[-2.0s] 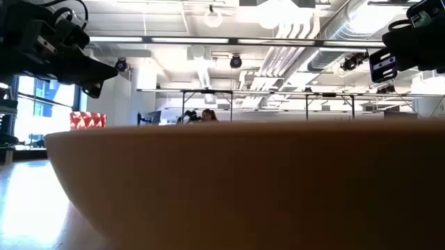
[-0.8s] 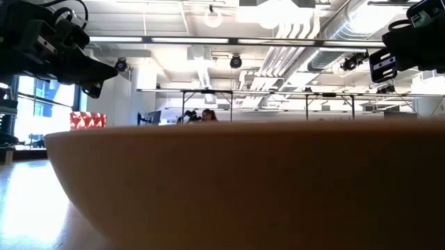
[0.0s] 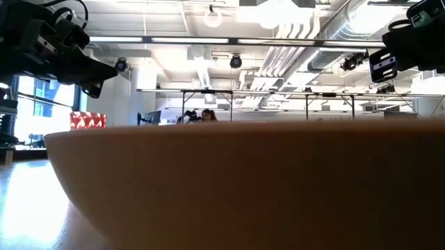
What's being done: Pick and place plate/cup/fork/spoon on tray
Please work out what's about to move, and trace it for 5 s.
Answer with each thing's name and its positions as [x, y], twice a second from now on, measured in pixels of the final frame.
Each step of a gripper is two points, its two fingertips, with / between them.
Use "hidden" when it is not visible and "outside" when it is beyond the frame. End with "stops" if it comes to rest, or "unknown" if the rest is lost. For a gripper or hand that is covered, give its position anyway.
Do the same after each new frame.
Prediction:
robot's left gripper: [118, 74]/[118, 73] [118, 73]/[118, 73] [127, 68]/[127, 68] [129, 65]/[129, 65] [135, 59]/[136, 59] [164, 54]/[164, 54] [139, 69]/[145, 66] [144, 79]/[152, 74] [166, 83]/[172, 72] [177, 81]/[190, 66] [192, 72]/[204, 55]
robot's right gripper: [386, 40]/[386, 40] [386, 40]/[386, 40] [386, 40]/[386, 40] [346, 47]/[346, 47] [349, 55]/[349, 55] [328, 22]/[328, 22] [305, 47]/[305, 47] [292, 59]/[292, 59] [306, 68]/[306, 68] [301, 73]/[301, 73] [298, 70]/[298, 70]

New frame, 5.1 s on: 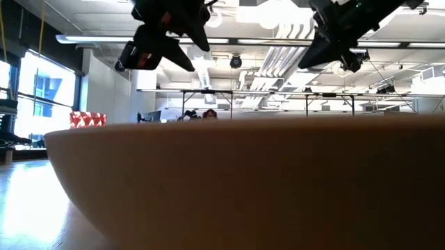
pink plate: [264, 183] [265, 183] [267, 181] [263, 138] [258, 80] [274, 113] [261, 148] [256, 152] stops
robot's left gripper: [192, 68]/[204, 51] [186, 92]/[199, 76] [173, 153]/[188, 143] [164, 184]/[169, 182] [203, 91]/[203, 91] [211, 116]/[212, 116] [206, 150]/[207, 150] [198, 152]/[204, 149] [196, 113]/[203, 109] [171, 74]/[177, 71] [139, 92]/[145, 91]
robot's right gripper: [299, 66]/[299, 67] [318, 38]/[318, 38] [317, 23]/[319, 31] [305, 41]/[311, 57] [305, 18]/[308, 29] outside [302, 33]/[304, 39] [298, 46]/[301, 50] [295, 47]/[298, 51] [291, 41]/[294, 46] [288, 34]/[290, 39]

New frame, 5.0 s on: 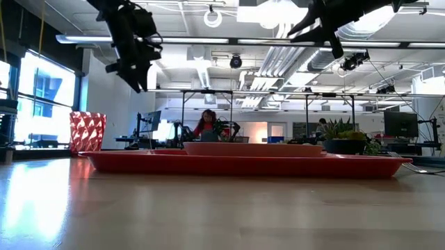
robot's left gripper: [139, 92]/[145, 91] [110, 95]/[117, 96] [115, 108]/[120, 110] [107, 107]/[114, 109] [94, 89]/[102, 91] [98, 100]/[106, 100] [100, 112]/[105, 113] [100, 114]/[105, 115] [104, 107]/[109, 108] [104, 116]/[108, 117] [98, 111]/[103, 112]
robot's right gripper: [288, 34]/[290, 39] [292, 40]/[295, 45] [293, 46]/[296, 51] [284, 65]/[288, 69] [274, 62]/[277, 66] [275, 64]/[277, 68] [273, 61]/[275, 65] [271, 59]/[274, 63] [271, 59]/[274, 63] [272, 60]/[275, 65] [274, 64]/[276, 68]

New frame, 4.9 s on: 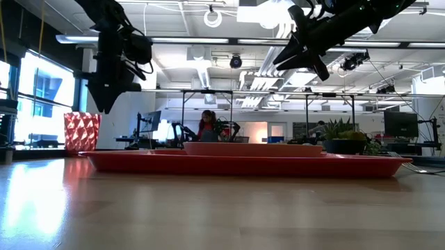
red faceted translucent cup: [81, 133] [81, 133] [86, 131] [155, 98] [249, 58] [264, 61] [278, 64] [290, 70] [295, 85] [299, 100] [304, 115]
robot's left gripper: [100, 111]/[105, 113] [97, 116]/[101, 117] [97, 127]/[99, 128] [154, 86]/[154, 86] [245, 58]/[245, 58] [262, 81]/[262, 82] [275, 73]/[274, 73] [285, 64]/[285, 65] [289, 60]/[288, 64] [275, 64]/[279, 70] [240, 48]/[247, 51]
robot's right gripper: [274, 63]/[276, 68] [275, 65]/[277, 69] [273, 62]/[275, 66] [269, 53]/[271, 58] [299, 50]/[308, 56] [281, 7]/[287, 16] [272, 41]/[278, 42] [283, 49]/[288, 49] [288, 53]/[288, 53] [303, 75]/[303, 75] [312, 108]/[312, 108]

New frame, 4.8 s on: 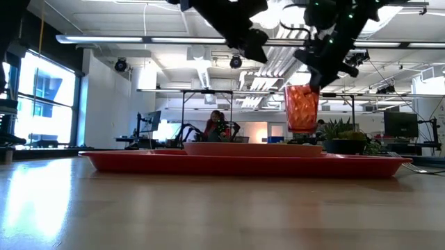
red faceted translucent cup: [302, 108] [306, 122] [307, 133] [301, 135] stops
metal fork: [424, 169] [424, 169] [424, 169] [424, 169] [424, 169] [424, 169] [430, 168] [433, 168] [415, 138] [361, 88] [320, 55]
robot's left gripper: [257, 55]/[264, 60] [214, 61]/[220, 64] [201, 71]/[208, 72] [194, 87]/[200, 88] [198, 99]/[204, 100] [201, 99]/[204, 100] [205, 99]/[208, 98] [197, 96]/[199, 95] [197, 81]/[200, 79] [219, 55]/[222, 50] [264, 5]/outside
robot's right gripper: [309, 94]/[309, 94] [320, 123]/[320, 123] [317, 122]/[321, 123] [307, 82]/[316, 85] [338, 76]/[346, 82] outside outside outside [429, 151]/[429, 151] [354, 75]/[354, 75] [308, 47]/[308, 47]

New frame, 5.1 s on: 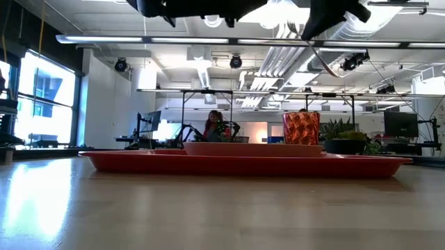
metal fork: [313, 49] [295, 30] [284, 28] [282, 28] [282, 28] [281, 36] [269, 30] [268, 29] [270, 32] [269, 30] [263, 26]
robot's left gripper: outside outside outside outside outside outside outside outside [270, 3]/outside outside outside
robot's right gripper: [304, 40]/[304, 40] [282, 18]/[282, 18] [275, 18]/[275, 18] [275, 18]/[275, 18] [276, 19]/[276, 19] [275, 25]/[275, 25] [263, 21]/[263, 21] [260, 19]/[260, 19] [264, 23]/[264, 23] [266, 23]/[266, 23] [255, 9]/[255, 9]

